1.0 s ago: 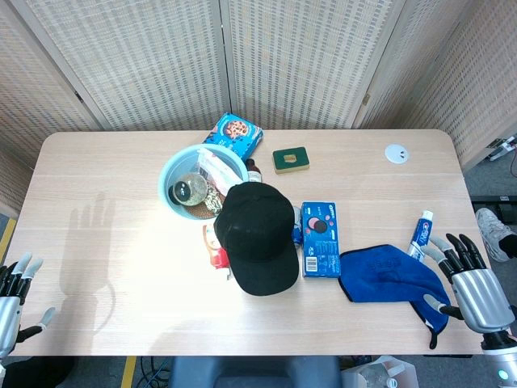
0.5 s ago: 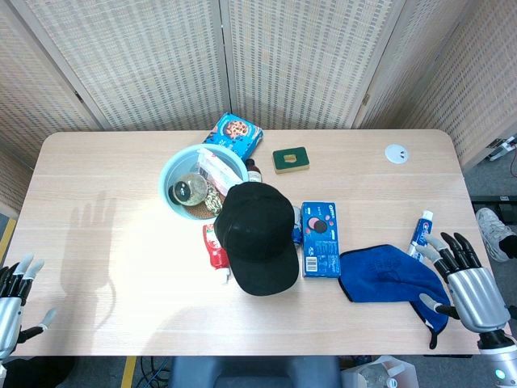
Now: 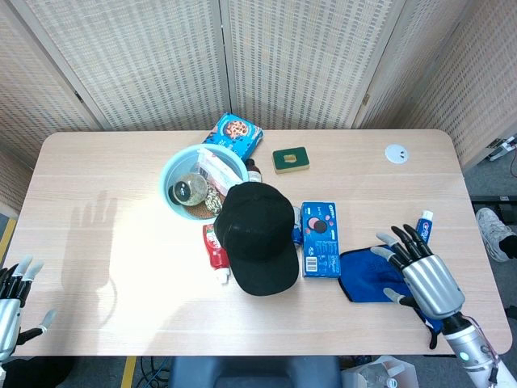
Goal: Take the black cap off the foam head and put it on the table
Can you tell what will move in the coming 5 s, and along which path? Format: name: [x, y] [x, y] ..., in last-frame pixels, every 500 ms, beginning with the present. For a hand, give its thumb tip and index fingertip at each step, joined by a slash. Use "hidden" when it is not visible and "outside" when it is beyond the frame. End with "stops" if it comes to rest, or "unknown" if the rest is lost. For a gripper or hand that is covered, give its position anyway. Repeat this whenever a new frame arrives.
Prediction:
black baseball cap: [257, 237] [257, 237] [257, 237] [257, 237] [257, 237] [252, 236] [249, 233] [253, 233] [254, 232] [254, 227] [250, 224]
right robot hand: [385, 289]/[372, 249] [347, 280]/[327, 244] [320, 282]/[297, 252] [303, 286]/[279, 259] [294, 287]/[268, 264] [283, 286]/[253, 264] [277, 283]/[251, 266] [275, 282]/[256, 271] [274, 281]/[257, 271] [271, 273]/[257, 262] [268, 259]/[258, 245]

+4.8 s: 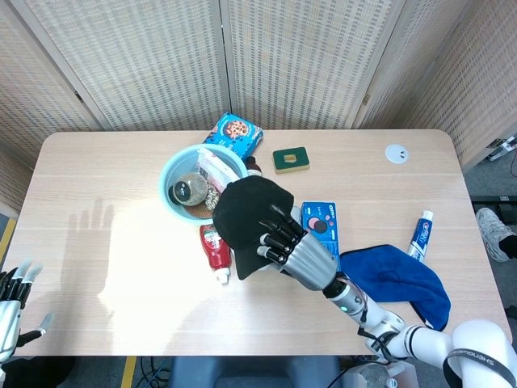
black baseball cap: [253, 223] [245, 226] [237, 208] [243, 175] [267, 149] [294, 151] [315, 161] [314, 180] [318, 198] [325, 211] [337, 213]
left robot hand: [53, 314]/[42, 265] [53, 314]/[42, 266] [54, 314]/[43, 266] [55, 313]/[44, 265] [56, 312]/[46, 264] [58, 312]/[48, 265] [60, 313]/[50, 265] [60, 314]/[51, 266] [61, 314]/[53, 266] stops
right robot hand: [269, 266]/[258, 251] [267, 247]/[257, 235] [261, 220]/[252, 208] [265, 188]/[258, 175] [290, 161]/[284, 147] [314, 158]/[309, 145] [332, 166]/[329, 154] [335, 191]/[331, 181] [346, 219]/[342, 205] [348, 238]/[342, 213] [350, 257]/[335, 213]

